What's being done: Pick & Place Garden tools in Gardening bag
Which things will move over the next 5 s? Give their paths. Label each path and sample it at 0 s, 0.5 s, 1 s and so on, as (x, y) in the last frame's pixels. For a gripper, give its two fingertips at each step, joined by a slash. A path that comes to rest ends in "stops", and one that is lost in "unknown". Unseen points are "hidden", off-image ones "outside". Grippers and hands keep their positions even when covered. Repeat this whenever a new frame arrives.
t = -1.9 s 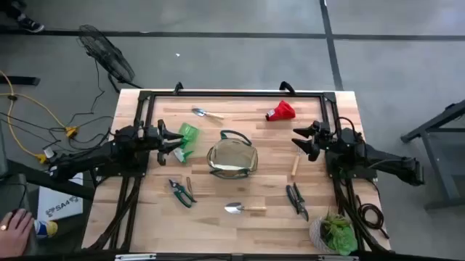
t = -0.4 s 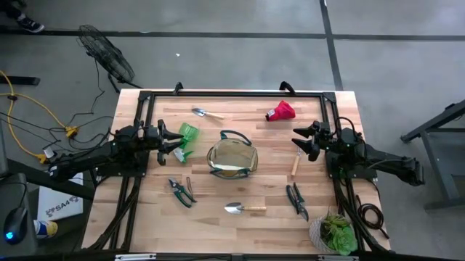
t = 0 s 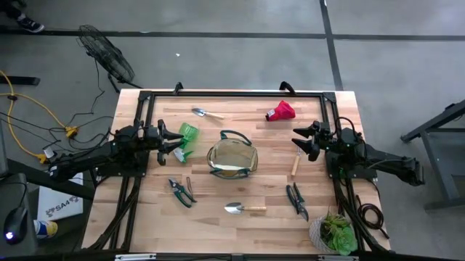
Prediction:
robot's right gripper: (292, 139)/(293, 130) (292, 139)/(293, 130) (292, 139)/(293, 130) (292, 139)/(293, 130) (293, 136)/(292, 135) (297, 141)/(296, 140) (295, 144)/(300, 144) (290, 181)/(299, 182) (290, 203)/(301, 204) (290, 209)/(302, 209) (290, 210)/(302, 208)

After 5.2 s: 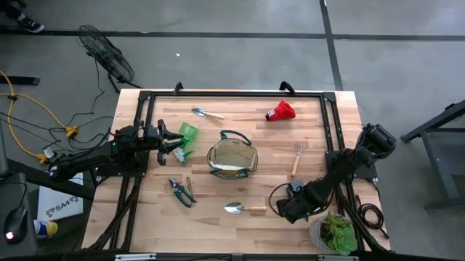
robot's right gripper: (291, 209)/(303, 206) (292, 212)/(304, 209) (294, 211)/(304, 208) (291, 210)/(301, 206) (291, 212)/(299, 209) (292, 212)/(300, 209) (296, 211)/(303, 209) (299, 212)/(301, 211) (298, 213)/(298, 213) (290, 203)/(290, 203) (281, 184)/(281, 184)

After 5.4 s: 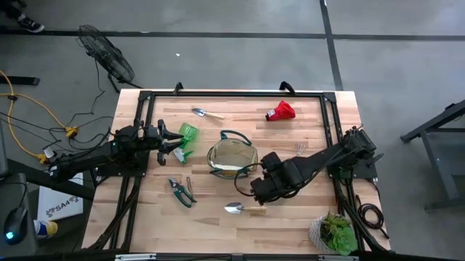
dark green pruning shears: hidden (266, 159) (267, 156) (265, 151) (262, 147) (259, 146) (257, 148) (256, 149) (255, 150) (253, 151) (252, 153)
robot's right gripper: (275, 173)/(275, 173) (276, 156)/(276, 156) (277, 146)/(278, 145) (281, 136)/(281, 136) (273, 135)/(273, 135) (266, 135)/(266, 135) (265, 137)/(265, 137) (261, 140)/(261, 140) (256, 142)/(256, 141) (251, 144)/(251, 144) (249, 149)/(249, 149)

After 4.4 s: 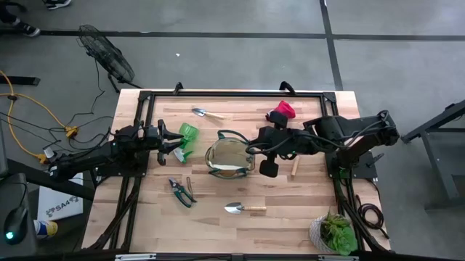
dark green pruning shears: (254, 151) (252, 152) (250, 157) (248, 161) (247, 164) (250, 166) (259, 165) (263, 162) (262, 158) (260, 157) (257, 158)
robot's right gripper: (252, 143)/(252, 143) (249, 148)/(249, 148) (247, 151)/(247, 151) (244, 153)/(244, 153) (247, 155)/(248, 155) (254, 161)/(254, 161) (270, 163)/(270, 163) (275, 151)/(275, 151) (274, 143)/(274, 143) (265, 142)/(265, 142) (261, 146)/(261, 146)

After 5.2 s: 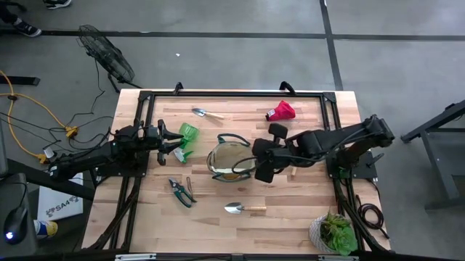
robot's left gripper: (184, 137)/(184, 143) (184, 137)/(184, 143) (184, 137)/(184, 143) (184, 137)/(184, 143) (184, 137)/(184, 143) (184, 137)/(184, 143) (184, 137)/(184, 143) (184, 137)/(184, 143) (184, 137)/(184, 143) (180, 125)/(182, 130) (181, 126)/(183, 132)
robot's right gripper: (257, 150)/(257, 150) (255, 149)/(255, 149) (257, 141)/(257, 141) (257, 143)/(259, 140) (258, 144)/(263, 137) (263, 151)/(268, 143) (274, 154)/(282, 149) (289, 154)/(297, 150) (297, 155)/(305, 153) (289, 150)/(295, 144) (286, 157)/(288, 148)

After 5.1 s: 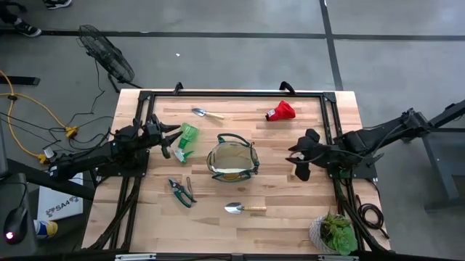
robot's left gripper: (181, 127)/(183, 132) (184, 135)/(184, 139) (184, 137)/(184, 139) (183, 144)/(182, 146) (178, 138)/(178, 141) (185, 152)/(187, 155) (184, 169)/(189, 171) (192, 179)/(198, 180) (181, 178)/(192, 179) (184, 182)/(196, 183) (183, 184)/(191, 184)
robot's right gripper: (286, 158)/(288, 150) (290, 156)/(291, 148) (295, 153)/(296, 145) stops

